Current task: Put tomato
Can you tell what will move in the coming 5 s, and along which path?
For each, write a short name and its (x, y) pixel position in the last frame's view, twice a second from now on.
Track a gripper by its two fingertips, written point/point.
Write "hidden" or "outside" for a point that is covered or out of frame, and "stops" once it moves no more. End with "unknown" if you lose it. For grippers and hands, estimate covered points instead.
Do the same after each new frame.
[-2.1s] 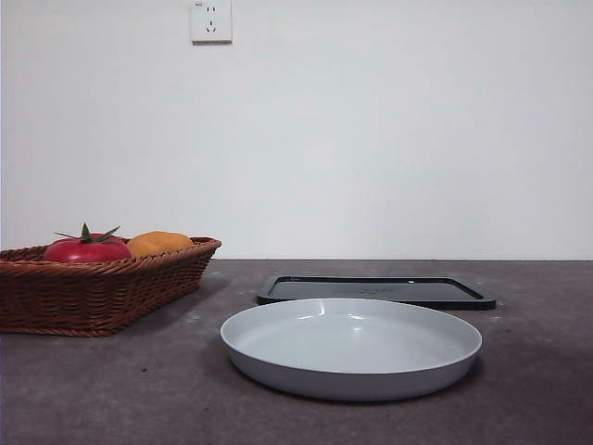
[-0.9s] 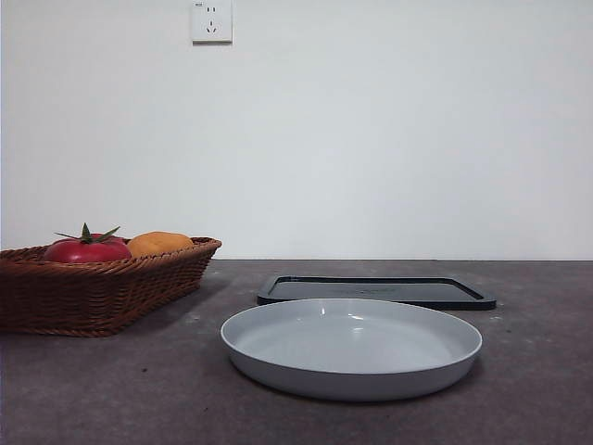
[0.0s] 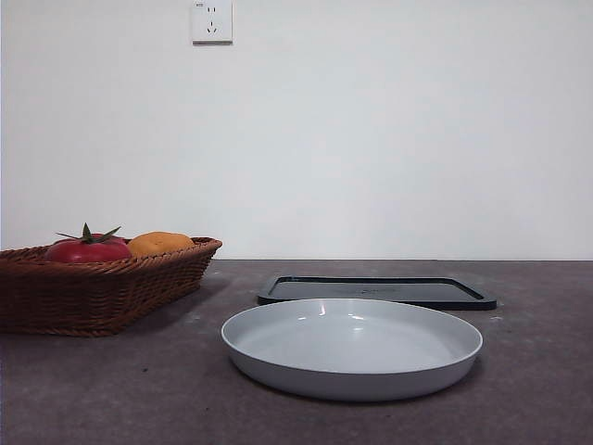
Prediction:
red tomato: (88, 269) (88, 269) (88, 269) (88, 269) (88, 269) (88, 269) (88, 269) (88, 270) (89, 256) (96, 220) (263, 150)
left gripper: outside outside outside (0, 42)/(65, 6) (35, 128)/(104, 98) (50, 210)/(118, 193) (62, 242)/(128, 230) (67, 259)/(132, 254) (67, 252)/(132, 253) (72, 213)/(136, 216) (235, 147)/(303, 134)

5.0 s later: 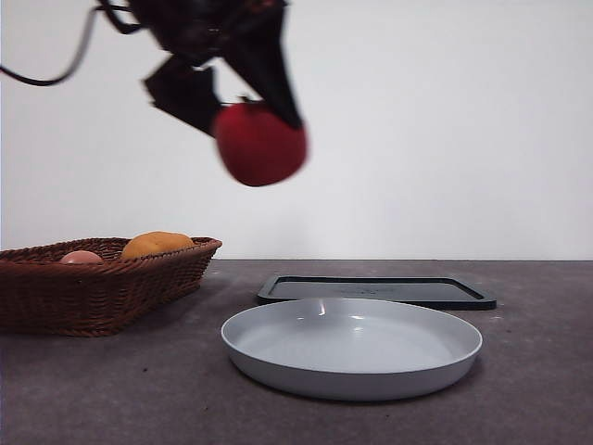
red tomato: (260, 144) (332, 286) (335, 307) (338, 305) (340, 303) (340, 303) (340, 303) (340, 303) (340, 303) (338, 303) (336, 227)
left gripper: (232, 142)/(299, 128) (308, 274)/(375, 282) (308, 288)/(380, 301) (263, 217)/(336, 212) (148, 78)/(214, 57) (63, 10)/(130, 0) outside outside outside outside outside
right gripper: outside outside outside outside outside (562, 19)/(591, 61) (467, 81)/(535, 119) (306, 200)/(376, 228) (288, 260)/(362, 268) (290, 304)/(367, 297) (294, 224)/(365, 227)

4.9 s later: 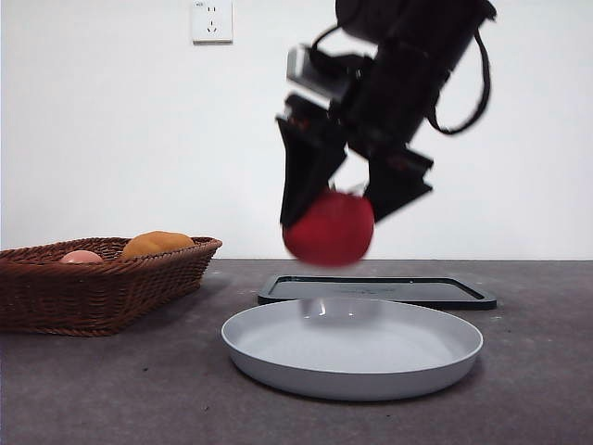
red tomato: (328, 228) (366, 222) (360, 266) stops
right gripper: (284, 225)/(359, 228) (333, 222)/(390, 221) (330, 265)/(385, 261) (333, 215)/(391, 220) (392, 49)/(461, 83) outside outside outside outside outside outside

